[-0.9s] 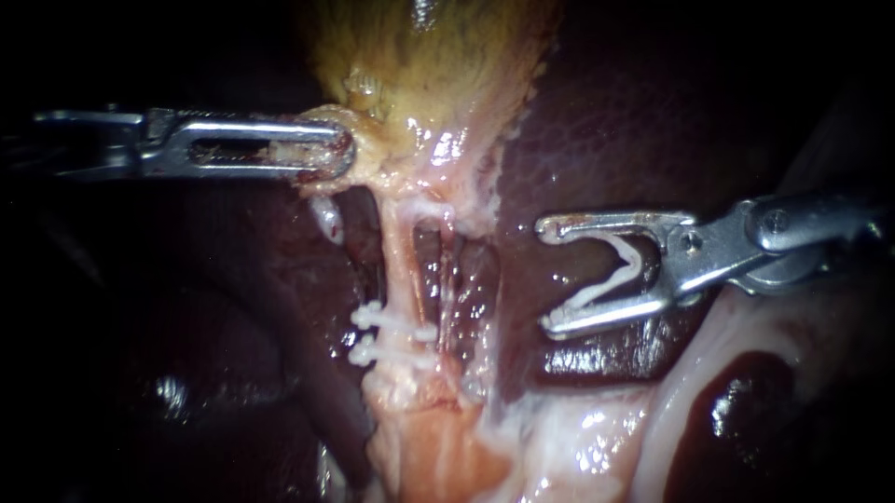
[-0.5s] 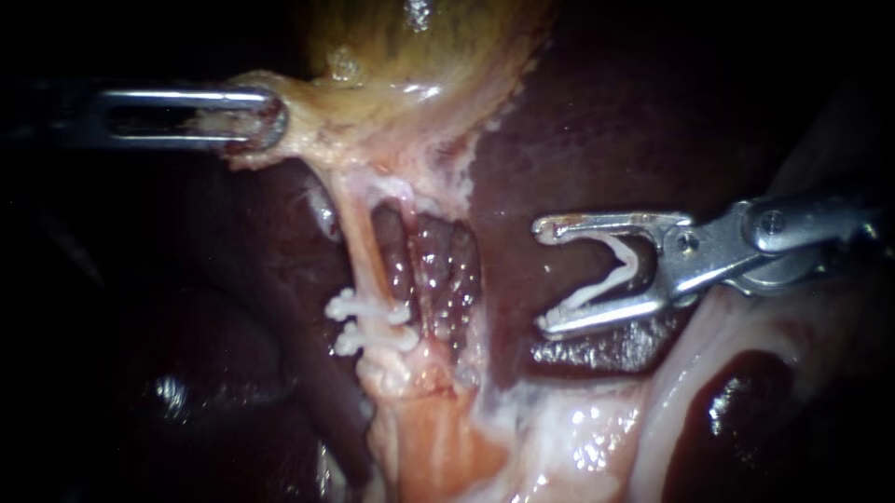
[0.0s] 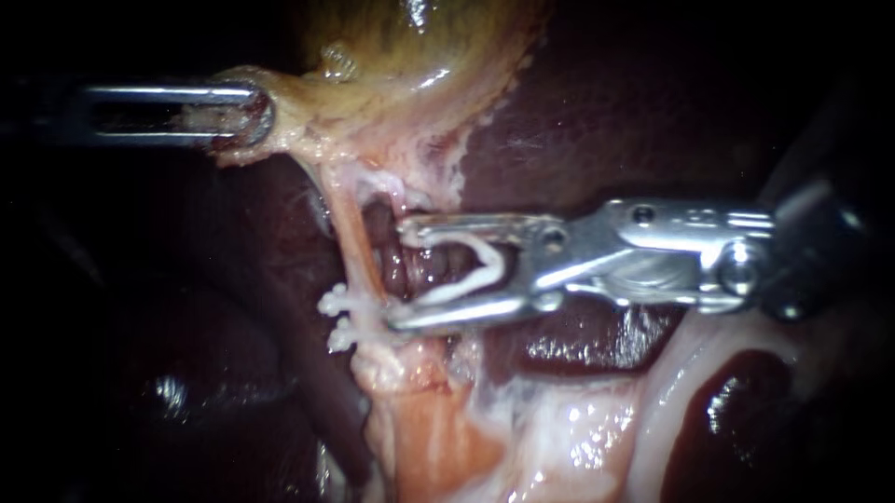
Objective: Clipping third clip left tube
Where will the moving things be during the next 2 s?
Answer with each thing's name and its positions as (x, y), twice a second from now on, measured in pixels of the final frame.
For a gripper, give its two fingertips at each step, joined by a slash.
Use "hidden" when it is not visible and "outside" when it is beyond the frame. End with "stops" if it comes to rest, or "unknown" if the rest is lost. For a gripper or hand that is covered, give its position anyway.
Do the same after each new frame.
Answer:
white surgical clip: (456, 267) (420, 256) (383, 253) (346, 250) (324, 249)
right gripper: (400, 228)/(387, 320) (373, 218)/(361, 296) (335, 228)/(326, 283) (297, 237)/(292, 270) (274, 243)/(271, 263)

